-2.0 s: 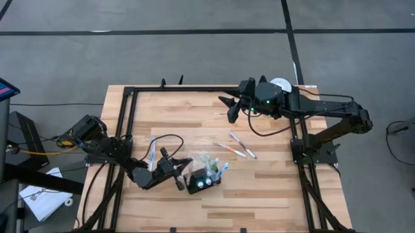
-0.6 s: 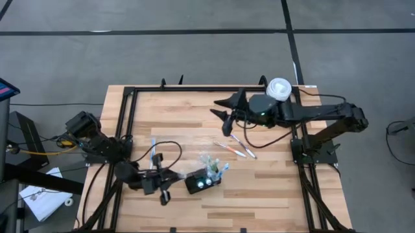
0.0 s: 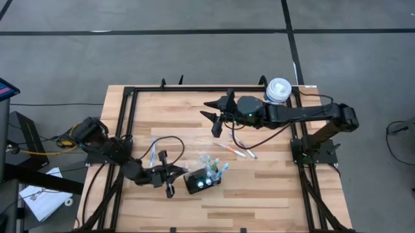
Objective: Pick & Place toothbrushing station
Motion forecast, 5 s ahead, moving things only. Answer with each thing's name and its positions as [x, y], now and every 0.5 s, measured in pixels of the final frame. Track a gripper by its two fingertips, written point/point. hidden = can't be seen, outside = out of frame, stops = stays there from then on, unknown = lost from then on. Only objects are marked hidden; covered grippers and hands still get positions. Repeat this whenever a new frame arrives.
robot's left gripper: [189, 170]/[189, 170] [192, 174]/[192, 174] [191, 163]/[193, 174] [175, 135]/[178, 146] [182, 120]/[184, 125] [195, 117]/[198, 122] [199, 125]/[201, 130] [203, 133]/[203, 139] [215, 131]/[215, 137] [217, 139]/[217, 145] [216, 139]/[215, 146]
robot's right gripper: [200, 112]/[204, 105] [200, 114]/[203, 106] [203, 115]/[206, 105] [203, 105]/[207, 96] [212, 91]/[216, 84] [238, 113]/[242, 107] [230, 118]/[234, 113] [225, 110]/[230, 107] [223, 109]/[227, 106] [223, 107]/[226, 104] [222, 104]/[225, 100]

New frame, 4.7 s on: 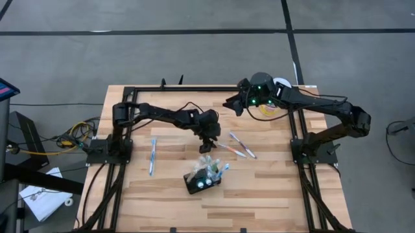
orange and white toothbrush: [230, 150] [231, 145] [231, 140] [219, 137] [204, 135] [188, 133] [186, 135] [187, 138] [187, 142] [188, 146] [189, 149]
robot's left gripper: [216, 141]/[216, 147] [216, 139]/[216, 144] [218, 139]/[218, 139] [183, 128]/[183, 128] [150, 135]/[150, 135] [165, 128]/[165, 128] [164, 127]/[164, 127] [166, 135]/[166, 135] [175, 145]/[175, 145] [173, 147]/[175, 150] [180, 135]/[186, 137]
robot's right gripper: [222, 105]/[226, 101] [222, 104]/[224, 100] [220, 102]/[222, 99] [218, 100]/[219, 96] [216, 105]/[216, 101] [214, 107]/[214, 103] [214, 106]/[215, 102] [215, 105]/[216, 101] [214, 107]/[215, 103] stops

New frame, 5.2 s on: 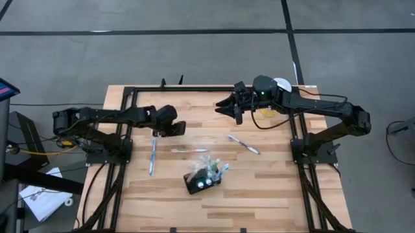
orange and white toothbrush: [189, 151] [189, 151] [189, 151] [189, 151] [190, 151] [190, 151] [191, 146] [186, 141] [169, 148] [179, 147] [192, 128]
robot's left gripper: [177, 135]/[184, 134] [176, 145]/[183, 143] [166, 152]/[171, 156] [169, 146]/[170, 152] [173, 147]/[174, 153] [175, 149]/[175, 155] [174, 151]/[174, 152] [171, 149]/[171, 149] [140, 156]/[140, 156] [156, 160]/[156, 160] [186, 130]/[186, 130]
robot's right gripper: [215, 110]/[216, 105] [218, 102]/[219, 97] [223, 107]/[222, 103] [218, 108]/[217, 104] [216, 106]/[216, 102] [216, 105]/[216, 101] [216, 104]/[216, 100] [216, 102]/[215, 98] [216, 103]/[215, 98] [216, 107]/[215, 103] [211, 115]/[210, 111]

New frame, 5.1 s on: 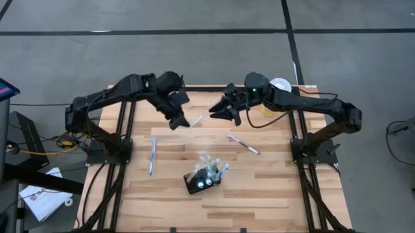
orange and white toothbrush: [195, 124] [204, 95] [197, 87] [200, 91] [205, 94] [205, 89] [185, 104] [171, 135] [165, 169] [166, 185] [171, 180]
robot's left gripper: [189, 126]/[189, 126] [191, 112]/[191, 112] [184, 107]/[184, 107] [189, 111]/[189, 111] [192, 116]/[192, 116] [188, 108]/[188, 108] [173, 114]/[173, 114] [152, 141]/[152, 141] [146, 175]/[146, 175] [152, 184]/[152, 184] [160, 173]/[160, 173]
robot's right gripper: [210, 115]/[209, 111] [201, 118]/[199, 113] [202, 110]/[203, 106] [199, 89]/[199, 86] [199, 85]/[199, 83] [200, 88]/[199, 86] [200, 90]/[199, 86] [201, 92]/[201, 89] [203, 90]/[202, 87] [205, 94]/[203, 91] [205, 96]/[203, 92]

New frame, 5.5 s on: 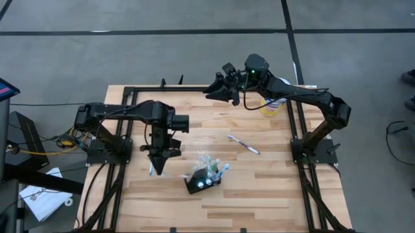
orange and white toothbrush: [175, 176] [181, 179] [185, 180] stops
robot's left gripper: [159, 175]/[159, 175] [165, 177]/[165, 177] [172, 179]/[172, 179] [175, 175]/[175, 175] [178, 172]/[178, 172] [176, 172]/[178, 173] [172, 171]/[181, 172] [163, 158]/[170, 158] [179, 104]/[181, 107] [183, 105]/[185, 109] [188, 107]/[191, 112]
robot's right gripper: [206, 96]/[203, 92] [206, 97]/[203, 92] [207, 98]/[204, 94] [211, 101]/[206, 96] [213, 103]/[207, 99] [214, 103]/[208, 99] [215, 102]/[208, 97] [217, 90]/[210, 85] [209, 98]/[208, 94] [227, 113]/[230, 108] [240, 137]/[243, 132]

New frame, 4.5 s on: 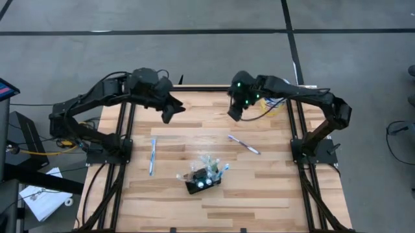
purple and white toothbrush: [244, 145] [244, 145] [244, 145] [244, 145] [242, 146] [229, 144] [206, 137] [189, 142] [178, 166] [176, 175] [180, 169]
robot's left gripper: [183, 105]/[185, 109] [188, 107]/[191, 112] [191, 107]/[194, 111] [192, 106]/[194, 111] [191, 109]/[194, 114] [193, 106]/[196, 110] [182, 96]/[184, 99] [174, 86]/[176, 89] [174, 87]/[176, 90] stops
robot's right gripper: [227, 113]/[230, 108] [240, 137]/[243, 132] [237, 139]/[240, 135] [235, 142]/[239, 138] [230, 139]/[232, 136] [217, 132]/[217, 132] [196, 108]/[196, 108] [184, 130]/[184, 130] [180, 152]/[180, 152] [167, 176]/[167, 176] [173, 155]/[173, 155]

